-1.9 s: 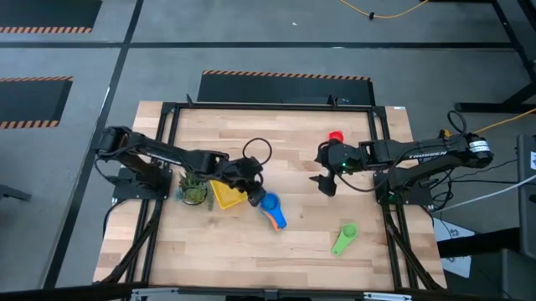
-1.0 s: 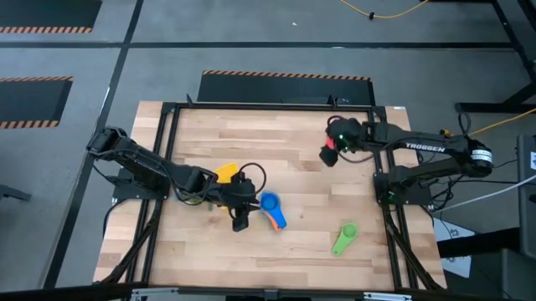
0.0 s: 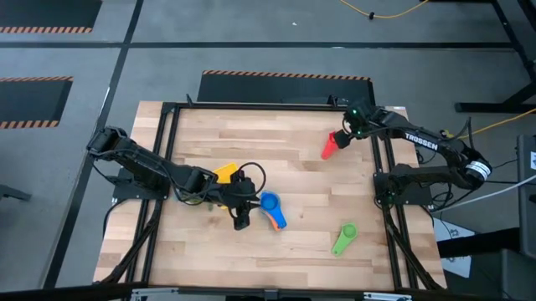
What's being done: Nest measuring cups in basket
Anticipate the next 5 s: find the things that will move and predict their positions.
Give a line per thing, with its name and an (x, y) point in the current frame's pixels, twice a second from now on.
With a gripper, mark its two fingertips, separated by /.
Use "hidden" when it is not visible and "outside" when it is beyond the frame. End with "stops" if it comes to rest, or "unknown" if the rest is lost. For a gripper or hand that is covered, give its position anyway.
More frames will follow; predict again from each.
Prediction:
red measuring cup: (332, 144) (332, 144) (332, 144) (332, 144) (331, 146) (331, 147) (321, 153) (305, 161) (290, 181) (281, 205) (277, 208)
robot's left gripper: (260, 201)/(260, 205) (260, 201)/(260, 205) (260, 200)/(260, 205) (260, 200)/(260, 205) (260, 198)/(261, 203) (245, 189)/(245, 195) (237, 203)/(237, 208) (237, 210)/(236, 215) (239, 205)/(238, 209) stops
robot's right gripper: (339, 136)/(352, 129) (337, 139)/(350, 133) (335, 140)/(343, 135) (337, 138)/(341, 136) (337, 138)/(340, 137) (337, 138)/(340, 137) (333, 142)/(333, 142) (309, 142)/(309, 142) (284, 167)/(284, 166) (270, 196)/(270, 195) (268, 196)/(268, 195)

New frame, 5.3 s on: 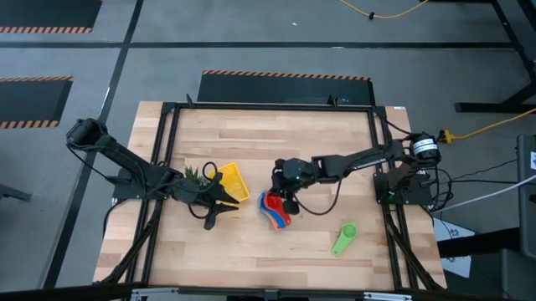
robot's right gripper: (268, 195)/(268, 194) (268, 197)/(267, 190) (277, 200)/(276, 193) (319, 214)/(318, 208) (347, 227)/(349, 221) (358, 229)/(362, 224) (354, 231)/(358, 226) (352, 229)/(356, 225) (355, 231)/(359, 227) stops

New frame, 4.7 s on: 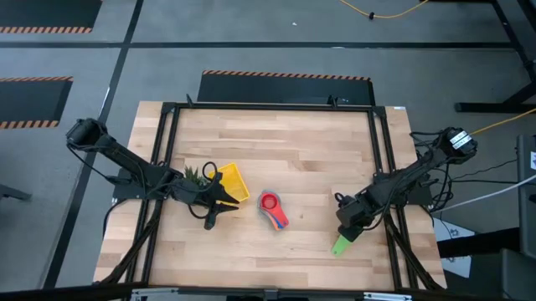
green measuring cup: (345, 237) (349, 240) (341, 245) (306, 219) (284, 203) (280, 204) (276, 205) stops
robot's right gripper: (354, 232)/(358, 228) (355, 232)/(357, 230) (340, 231)/(341, 231) (303, 211)/(303, 210) (276, 190)/(276, 189) (271, 194)/(271, 193) stops

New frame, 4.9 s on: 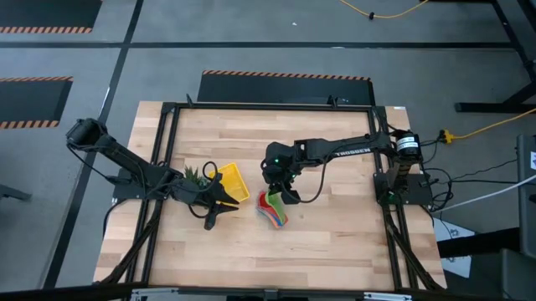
robot's left gripper: (239, 204)/(239, 209) (239, 204)/(239, 209) (239, 204)/(239, 209) (239, 204)/(239, 209) (239, 204)/(239, 209) (239, 204)/(239, 209) (239, 204)/(239, 208) (240, 200)/(240, 206) (242, 197)/(241, 208) (241, 203)/(244, 208) (252, 221)/(257, 223)
robot's right gripper: (269, 195)/(269, 193) (269, 195)/(269, 193) (270, 195)/(269, 193) (272, 199)/(267, 189) (276, 200)/(271, 189) (297, 204)/(292, 193) (310, 207)/(305, 197) (312, 208)/(308, 197) (303, 207)/(298, 197) (294, 200)/(291, 188) (289, 201)/(286, 189)

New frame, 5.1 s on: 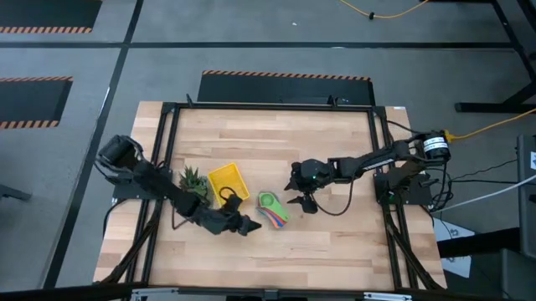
red measuring cup: (271, 207) (271, 207) (271, 207) (271, 207) (266, 211) (263, 212) (261, 213) (260, 213) (259, 211) (258, 205) (258, 204)
green measuring cup: (272, 206) (272, 206) (272, 206) (271, 207) (267, 210) (263, 212) (261, 213) (260, 213) (259, 211) (258, 205) (259, 204)
blue measuring cup: (270, 208) (270, 208) (270, 208) (270, 208) (266, 212) (262, 213) (260, 214) (260, 214) (259, 211) (258, 206) (258, 205)
orange measuring cup: (269, 210) (269, 210) (269, 210) (269, 210) (265, 212) (262, 213) (260, 214) (260, 214) (259, 211) (258, 206) (258, 205)
robot's left gripper: (256, 223)/(261, 226) (261, 224)/(266, 225) (260, 221)/(266, 222) (261, 218)/(267, 219) (260, 218)/(267, 219) (260, 222)/(266, 223) (258, 228)/(264, 229) (258, 227)/(264, 228) (259, 223)/(265, 224) (261, 217)/(267, 218) (261, 215)/(268, 216)
robot's right gripper: (288, 202)/(285, 190) (286, 204)/(283, 192) (285, 207)/(282, 195) (282, 211)/(280, 198) (277, 216)/(274, 203) (275, 225)/(271, 212) (273, 226)/(268, 213) (273, 225)/(270, 213) (270, 225)/(267, 213) (267, 222)/(264, 209) (266, 222)/(263, 209)

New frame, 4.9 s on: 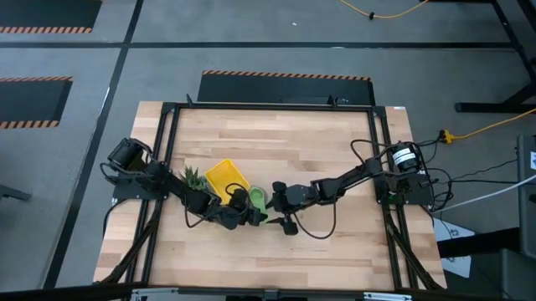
red measuring cup: (258, 204) (258, 204) (258, 203) (256, 201) (255, 201) (255, 201) (255, 204) (247, 198) (240, 192) (232, 188) (235, 184)
green measuring cup: (259, 204) (259, 204) (259, 203) (259, 201) (259, 200) (259, 200) (258, 204) (251, 198) (244, 192) (236, 187) (238, 182)
blue measuring cup: (258, 205) (258, 205) (258, 204) (256, 202) (255, 201) (255, 202) (255, 205) (248, 199) (241, 193) (233, 189) (236, 184)
orange measuring cup: (258, 205) (258, 205) (257, 204) (255, 202) (255, 201) (255, 202) (254, 205) (247, 199) (240, 193) (233, 189) (236, 185)
robot's left gripper: (261, 215)/(268, 216) (261, 215)/(268, 217) (262, 216)/(267, 217) (263, 216)/(266, 217) (263, 216)/(266, 217) (263, 217)/(265, 217) (263, 222)/(265, 222) (264, 219)/(266, 219) (252, 209)/(253, 210) (245, 203)/(247, 203) (249, 196)/(250, 196)

